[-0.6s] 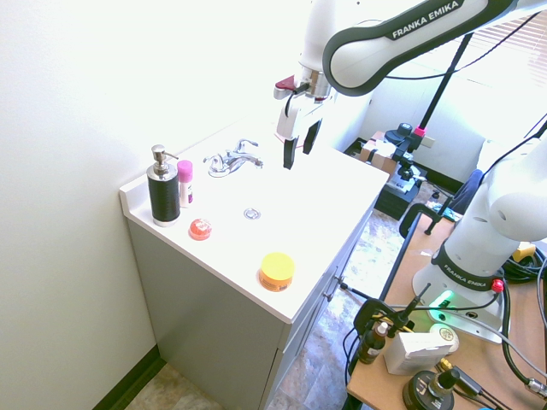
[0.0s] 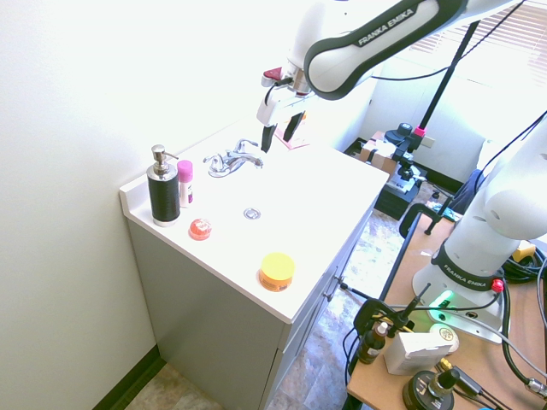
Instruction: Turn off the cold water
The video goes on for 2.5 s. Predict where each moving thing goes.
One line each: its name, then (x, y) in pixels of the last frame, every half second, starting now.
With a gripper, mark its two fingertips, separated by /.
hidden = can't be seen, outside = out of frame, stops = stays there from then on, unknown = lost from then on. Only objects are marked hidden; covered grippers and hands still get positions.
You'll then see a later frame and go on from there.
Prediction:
robot gripper: (265, 151)/(285, 141) (249, 142)/(270, 131) (256, 146)/(276, 135) (256, 141)/(277, 129) (252, 136)/(273, 124) (257, 139)/(278, 127)

